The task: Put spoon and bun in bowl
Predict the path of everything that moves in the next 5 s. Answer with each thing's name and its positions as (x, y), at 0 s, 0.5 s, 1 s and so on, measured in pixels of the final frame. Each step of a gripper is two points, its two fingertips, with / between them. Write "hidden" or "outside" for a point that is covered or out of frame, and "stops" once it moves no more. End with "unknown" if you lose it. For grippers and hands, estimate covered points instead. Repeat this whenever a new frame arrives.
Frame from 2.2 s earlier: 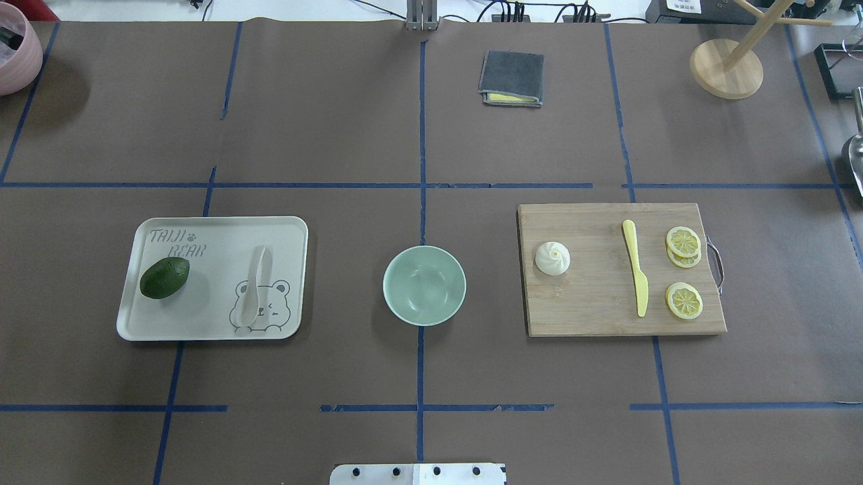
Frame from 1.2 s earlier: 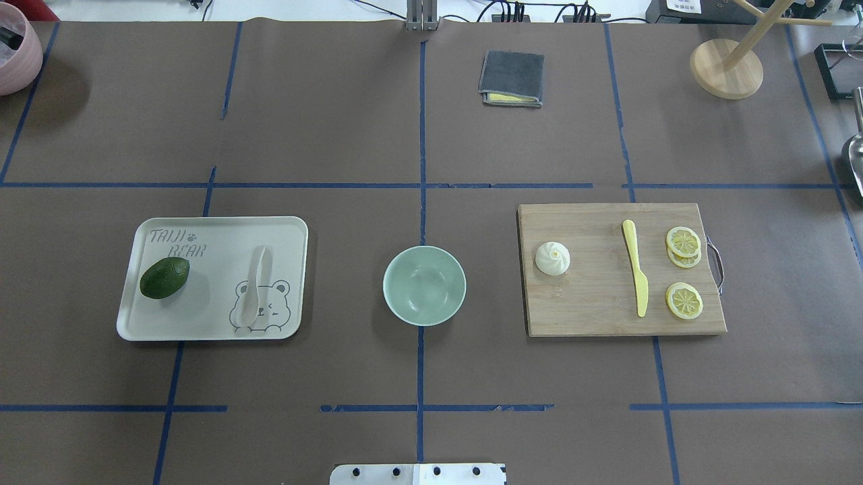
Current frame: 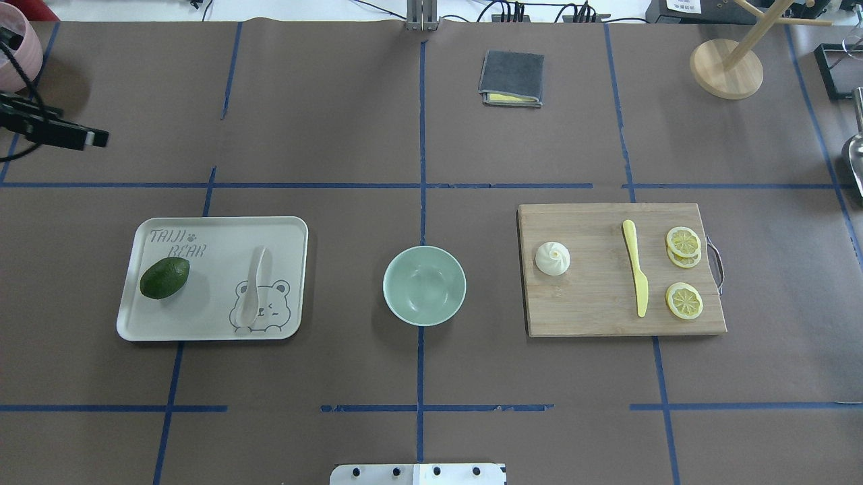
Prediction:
white soup spoon: (252, 288) (252, 288) (252, 288) (252, 288) (253, 288) (261, 286) (320, 274) (384, 268) (414, 276) stops
robot's left gripper: (64, 117)/(106, 139) (156, 190)/(203, 202) (211, 246)/(256, 248) (247, 266)/(279, 266) (252, 268)/(275, 268) (263, 267)/(271, 267) (315, 252)/(324, 250) (389, 250)/(397, 245) (395, 260)/(412, 250) (335, 244)/(388, 238) (196, 155)/(248, 173)

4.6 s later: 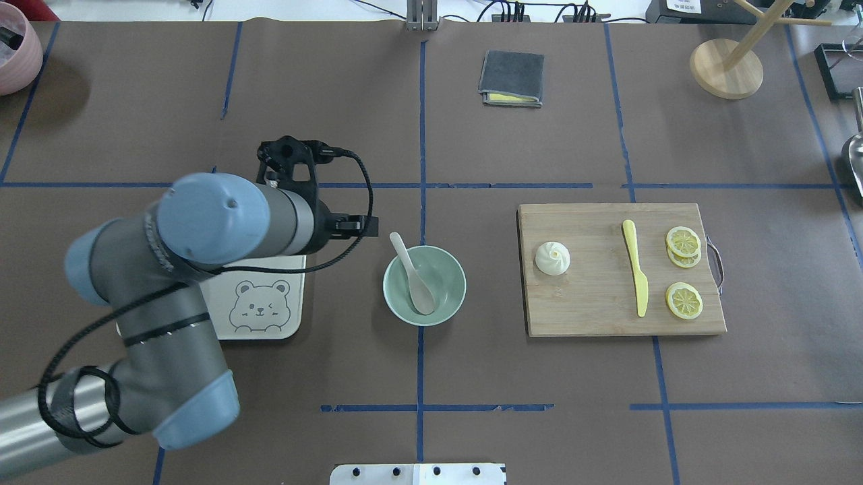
white steamed bun: (552, 259) (552, 259) (552, 259) (552, 259) (552, 259) (552, 259) (552, 259) (552, 259) (550, 258) (516, 243) (483, 255)
robot's left gripper: (309, 224)/(363, 225) (137, 132)/(189, 153) outside outside outside stops
robot's right gripper: outside outside (788, 138)/(836, 123) (685, 156)/(735, 147) (603, 222)/(656, 212) (543, 259)/(583, 252) (544, 263)/(569, 258) (544, 258)/(566, 254) (552, 254)/(552, 254) (524, 239)/(524, 239) (457, 249)/(457, 249)

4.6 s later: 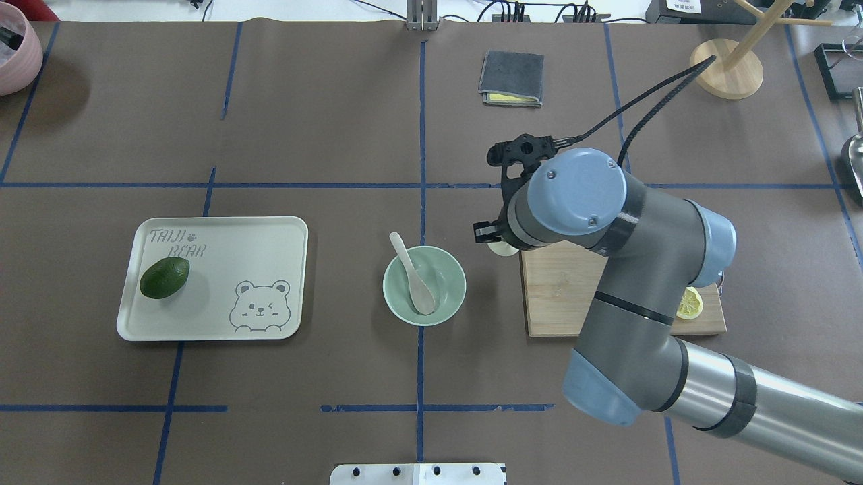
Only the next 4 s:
white steamed bun: (504, 238) (475, 261) (445, 284) (439, 288) stops
robot's right gripper: (507, 235)/(508, 235) (446, 259)/(446, 259) (419, 267)/(447, 264) (463, 201)/(519, 193) (657, 137)/(704, 113) outside outside outside outside

